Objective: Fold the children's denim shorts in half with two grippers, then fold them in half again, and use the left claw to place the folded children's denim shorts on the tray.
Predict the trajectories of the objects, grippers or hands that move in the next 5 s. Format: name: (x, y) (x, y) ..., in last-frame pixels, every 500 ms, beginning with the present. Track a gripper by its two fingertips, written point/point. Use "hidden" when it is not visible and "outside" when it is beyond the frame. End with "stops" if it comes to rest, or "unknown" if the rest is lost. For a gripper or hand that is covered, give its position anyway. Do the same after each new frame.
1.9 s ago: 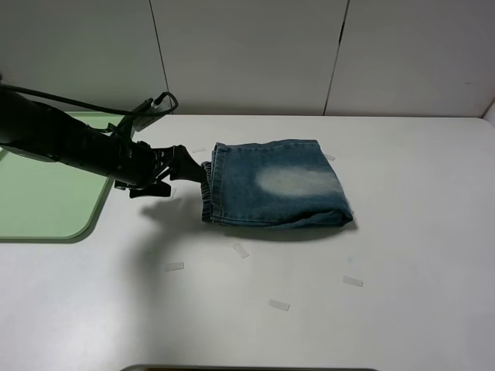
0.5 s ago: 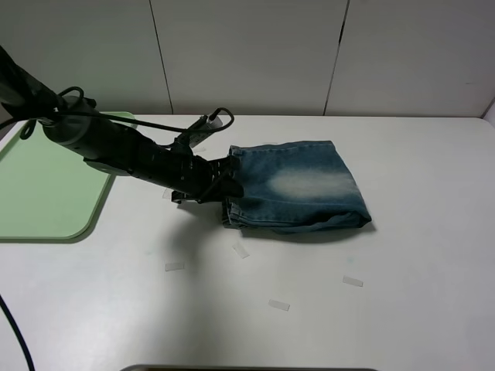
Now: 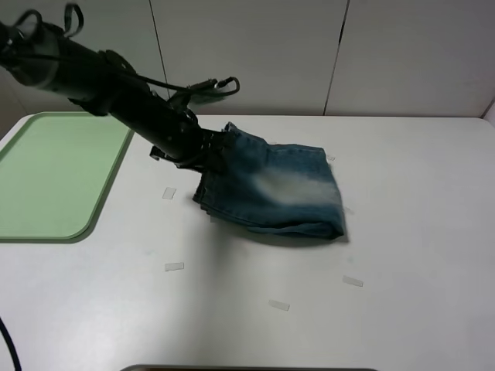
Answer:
folded blue denim shorts: (270, 184) (190, 176) (116, 167) (70, 158) (59, 160) (52, 163) (48, 165) stops
left black gripper: (225, 169)/(220, 172) (167, 153)/(163, 156) (111, 138)/(107, 142) (64, 131)/(60, 135) (57, 137)/(50, 141) (53, 145)/(44, 149) (49, 142)/(37, 146) (45, 121)/(30, 129) (60, 156)/(48, 163) (44, 157)/(30, 164) (36, 157)/(20, 164)

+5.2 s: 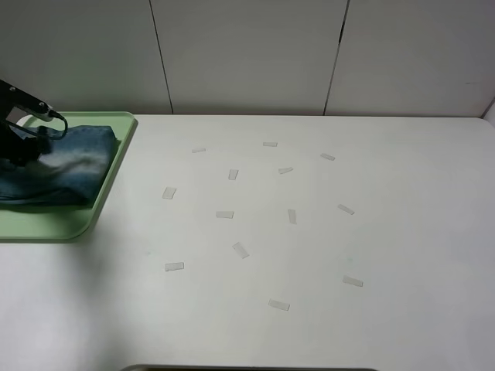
left black gripper: (37, 158)/(22, 165) (13, 136)/(4, 140) (55, 150)/(44, 155) outside outside outside outside outside outside outside outside

